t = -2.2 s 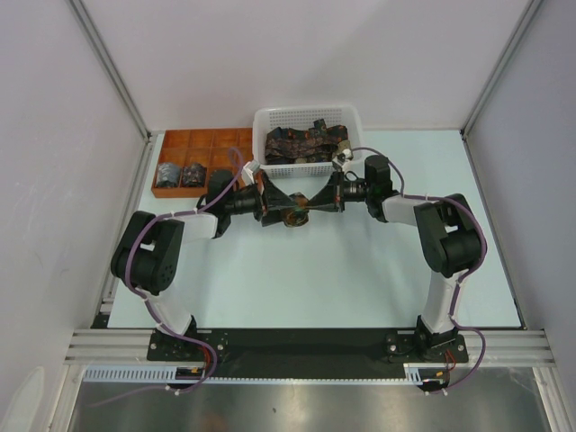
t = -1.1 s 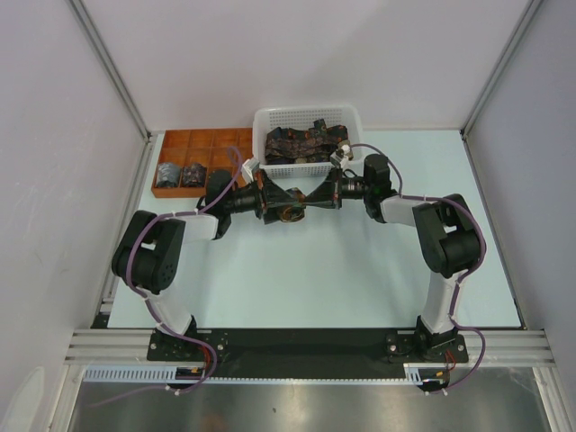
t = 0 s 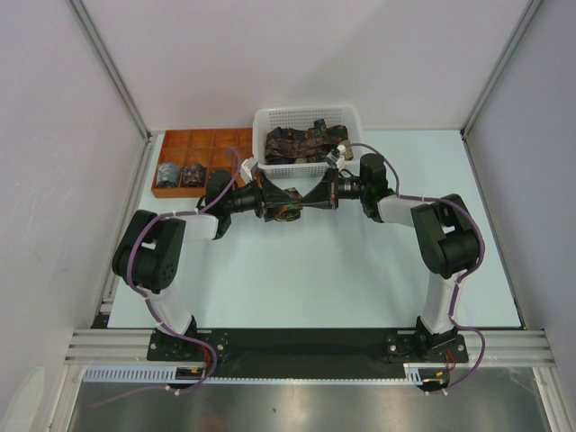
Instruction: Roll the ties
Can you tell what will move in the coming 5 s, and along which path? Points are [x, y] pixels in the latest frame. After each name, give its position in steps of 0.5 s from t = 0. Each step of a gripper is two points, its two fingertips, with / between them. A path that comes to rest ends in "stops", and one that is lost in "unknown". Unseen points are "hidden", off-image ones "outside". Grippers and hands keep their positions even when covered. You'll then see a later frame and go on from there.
rolled dark patterned tie: [287, 205] [286, 205] [284, 205] [261, 176] [225, 159] [219, 173] stops
robot's left gripper: [293, 210]/[297, 199] [292, 209]/[296, 200] [290, 210]/[294, 200] [263, 181]/[271, 174] [215, 163]/[229, 159] [216, 169]/[230, 166] [211, 178]/[227, 175] [214, 176]/[230, 175] [215, 177]/[231, 176] [212, 177]/[231, 176] [210, 175]/[232, 174]
robot's right gripper: [299, 203]/[299, 203] [299, 203]/[299, 203] [298, 203]/[299, 207] [300, 192]/[307, 204] [305, 196]/[313, 207] [305, 199]/[313, 210] stops

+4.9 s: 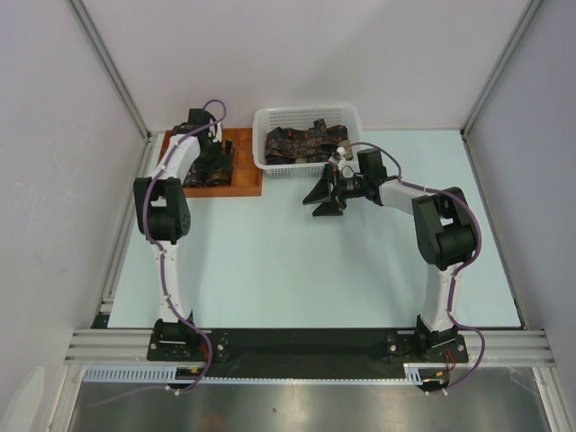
robot's left gripper: [210, 176]/[232, 175] [210, 172]/[234, 170] [211, 169]/[235, 167] [212, 175]/[235, 172] [209, 176]/[234, 173] [206, 170]/[231, 167] [212, 171]/[236, 168] [213, 173]/[237, 169] [214, 175]/[238, 172] [212, 174]/[238, 175] [209, 164]/[235, 166]

